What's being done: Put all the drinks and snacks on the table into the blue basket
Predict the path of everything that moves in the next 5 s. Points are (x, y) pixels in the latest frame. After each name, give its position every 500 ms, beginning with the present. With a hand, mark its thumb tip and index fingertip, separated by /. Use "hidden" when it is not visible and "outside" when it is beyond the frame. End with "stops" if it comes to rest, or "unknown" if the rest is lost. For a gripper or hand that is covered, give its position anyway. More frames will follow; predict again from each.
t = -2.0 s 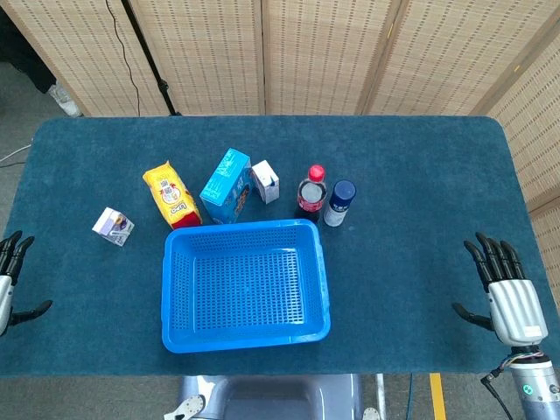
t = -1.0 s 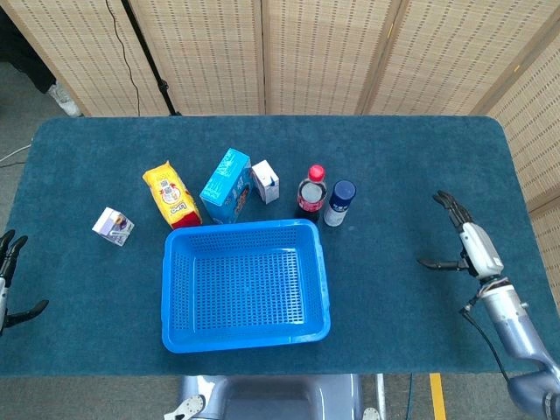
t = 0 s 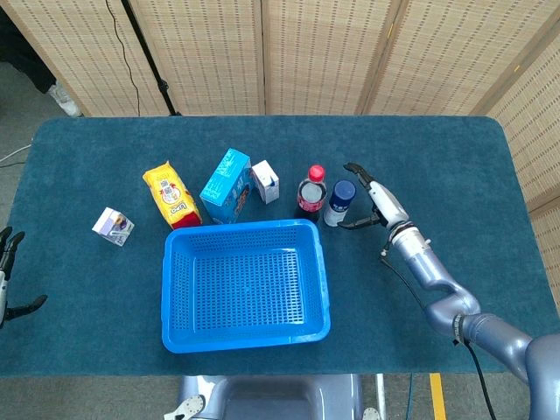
white bottle with dark blue cap: (339, 203) (340, 208) (362, 205) (376, 215) (321, 229) (284, 238) (287, 254) stops
right robot hand: (339, 224)/(344, 166) (330, 216)/(333, 190) (352, 204)/(360, 188) (365, 214)/(373, 199) (306, 233)/(311, 217) (271, 243)/(270, 222) (283, 263)/(265, 222) (317, 243)/(313, 174) (357, 221)/(367, 147) (335, 228)/(337, 166) (303, 213)/(308, 153)

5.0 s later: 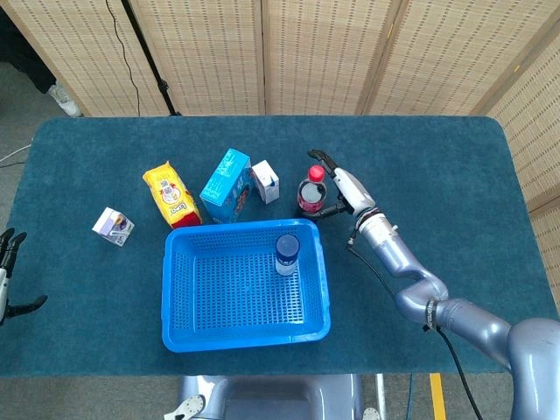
cola bottle with red cap: (311, 196) (314, 198) (332, 197) (353, 215) (324, 274) (298, 289) (298, 294) (304, 296) (302, 305) (309, 310) (311, 311)
blue plastic basket: (245, 285) (245, 285) (245, 286) (245, 286) (245, 286) (245, 286) (245, 286) (254, 293) stops
left robot hand: (46, 297)/(25, 234) (47, 296)/(26, 233) (50, 299)/(31, 235) (52, 300)/(34, 236) (52, 300)/(34, 236) (53, 300)/(35, 236) (52, 299)/(34, 236) (53, 301)/(36, 237) (53, 301)/(36, 237) (53, 291)/(36, 226) (71, 276)/(63, 211)
right robot hand: (303, 213)/(308, 153) (298, 204)/(298, 181) (317, 199)/(319, 186) (335, 224)/(337, 208) (308, 291)/(305, 274) (283, 304)/(276, 286) (285, 304)/(268, 280) (299, 308)/(272, 259) (311, 303)/(286, 239) (375, 256)/(367, 188) (435, 273)/(443, 208)

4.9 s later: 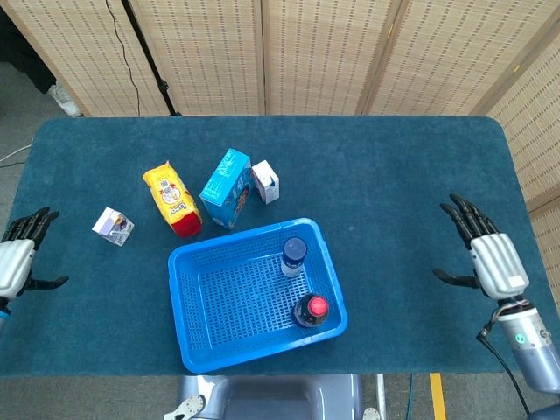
purple and white juice carton: (114, 227) (114, 227) (114, 227) (112, 229) (109, 233) (121, 231) (186, 242) (232, 287) (243, 314) (247, 315) (248, 314)
left robot hand: (67, 278)/(59, 213) (93, 259)/(93, 198) (115, 246)/(120, 192) (119, 232)/(120, 211) (117, 230)/(120, 220) (127, 226)/(130, 217) (192, 243)/(198, 235) (241, 290)/(248, 285) (251, 321)/(258, 316) (243, 338)/(274, 307) (201, 302)/(232, 253)
right robot hand: (434, 271)/(441, 206) (443, 286)/(454, 222) (447, 290)/(461, 226) (449, 287)/(464, 223) (450, 287)/(466, 222) (448, 287)/(465, 222) (453, 285)/(471, 221) stops

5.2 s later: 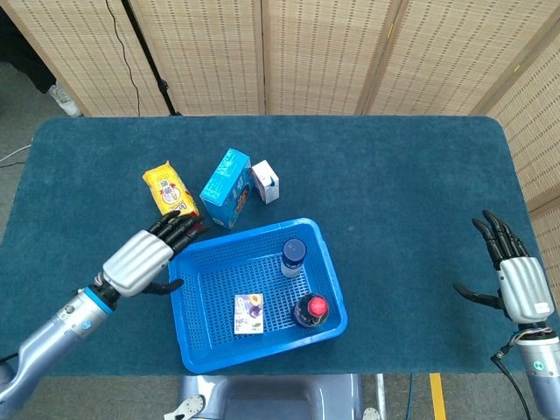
yellow and red snack bag: (173, 199) (173, 199) (173, 199) (173, 200) (171, 202) (166, 201) (208, 244) (247, 283) (255, 284) stops
left robot hand: (182, 282)/(208, 228) (137, 239)/(162, 187) (139, 225)/(170, 177) (160, 223)/(192, 180) (166, 219)/(187, 189) (156, 222)/(181, 191) (186, 266)/(222, 239) (233, 300)/(268, 283) (239, 299)/(279, 274) (209, 261)/(246, 225) (212, 232)/(240, 187)

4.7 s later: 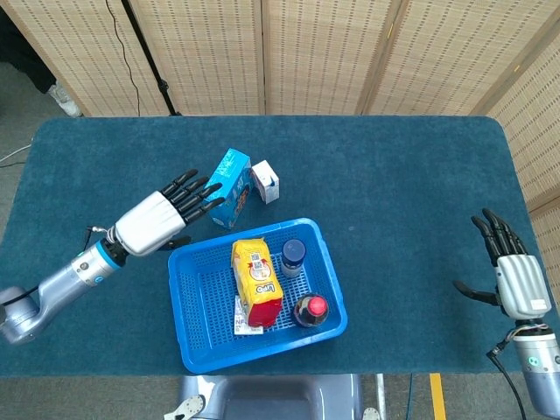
light blue cookie box: (227, 188) (227, 188) (227, 188) (226, 188) (223, 189) (221, 191) (224, 202) (216, 235) (204, 247) (206, 255) (222, 260)
left robot hand: (190, 240)/(224, 200) (227, 227)/(251, 179) (239, 210)/(251, 156) (236, 201)/(239, 148) (234, 192)/(237, 156) (233, 181)/(241, 167) (233, 200)/(244, 188) (218, 243)/(232, 233) (209, 253)/(222, 242) (215, 264)/(228, 237) (231, 279)/(244, 220)

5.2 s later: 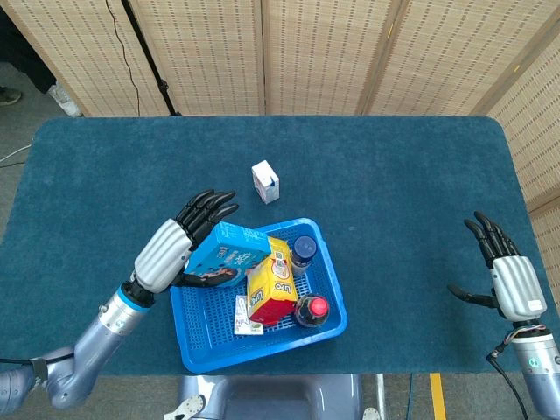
white and blue milk carton: (266, 182) (266, 182) (266, 182) (266, 182) (266, 182) (266, 182) (270, 182) (262, 158) (257, 186) (247, 272) (228, 317)
left robot hand: (235, 274)/(238, 206) (217, 228)/(240, 160) (206, 188)/(236, 128) (232, 192)/(266, 138) (244, 198)/(278, 148) (259, 189)/(281, 161) (265, 184)/(279, 166) (253, 160)/(268, 141) (238, 192)/(259, 172) (225, 281)/(250, 266) (213, 325)/(240, 314)
right robot hand: (449, 286)/(466, 220) (450, 286)/(466, 220) (452, 283)/(469, 219) (455, 281)/(474, 216) (457, 280)/(475, 215) (458, 280)/(479, 214) (460, 280)/(480, 214) (454, 282)/(472, 217) (448, 283)/(465, 218) (448, 284)/(465, 218) (452, 283)/(471, 217)

